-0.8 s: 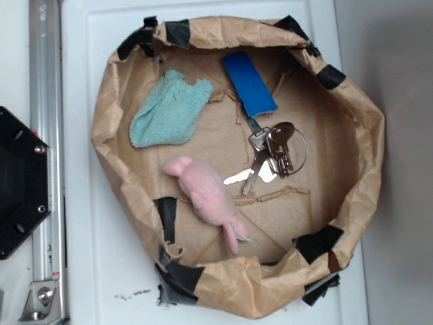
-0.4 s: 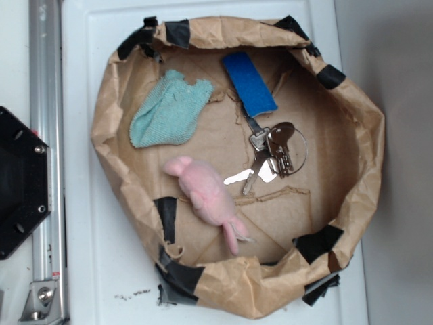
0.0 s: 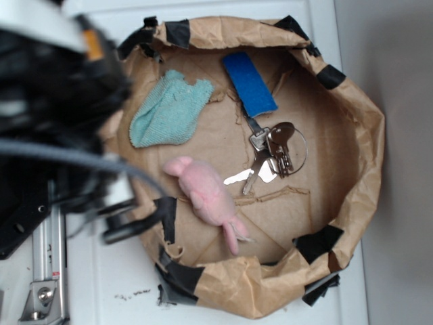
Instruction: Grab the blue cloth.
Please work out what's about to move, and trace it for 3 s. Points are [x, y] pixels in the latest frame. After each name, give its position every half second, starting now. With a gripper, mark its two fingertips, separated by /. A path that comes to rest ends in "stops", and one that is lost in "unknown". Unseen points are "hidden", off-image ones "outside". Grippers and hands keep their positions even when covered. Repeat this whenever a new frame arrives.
pink plush bunny: [206, 196] [206, 196] [202, 191] [198, 192] [195, 194] [192, 195] [197, 189]
black robot gripper: [116, 200]/[108, 78] [205, 190]/[183, 69] [207, 170]/[182, 64] [207, 162]/[185, 69] [200, 148]/[189, 97] [190, 133]/[187, 116] [186, 126]/[184, 112]

